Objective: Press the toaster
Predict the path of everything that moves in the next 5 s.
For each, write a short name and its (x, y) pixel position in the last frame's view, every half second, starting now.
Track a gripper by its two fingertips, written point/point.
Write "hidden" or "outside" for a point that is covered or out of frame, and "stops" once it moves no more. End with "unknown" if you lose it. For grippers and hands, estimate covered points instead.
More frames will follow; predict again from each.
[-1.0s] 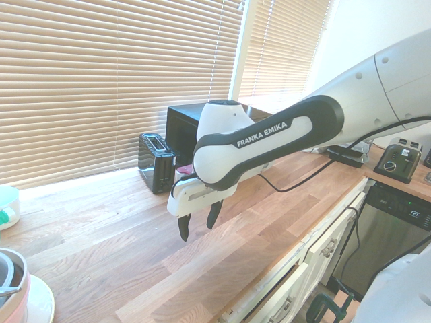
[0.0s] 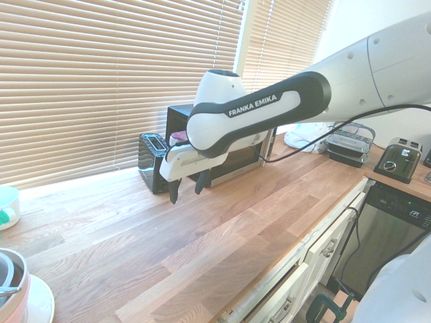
robot gripper: (174, 204)/(197, 194) (164, 179)/(188, 172) (162, 159)/(185, 154) (161, 149)/(183, 145) (174, 150)/(195, 145) (184, 149)/(196, 146) (181, 149)/(186, 148) (173, 150)/(176, 149) (164, 151)/(166, 150) (158, 149)/(161, 149) (161, 149)/(163, 148)

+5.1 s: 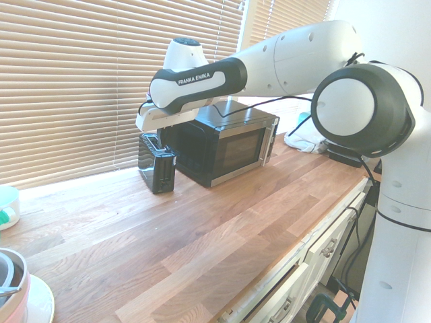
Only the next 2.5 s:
black toaster lever: (171, 161) (171, 161) (171, 161) (170, 167) (169, 175) (168, 177)
robot gripper: (161, 149)/(164, 148) (169, 154)/(171, 154) (170, 156)/(172, 155) (170, 164)/(172, 164) (167, 173)/(170, 172) (166, 175)/(169, 174)

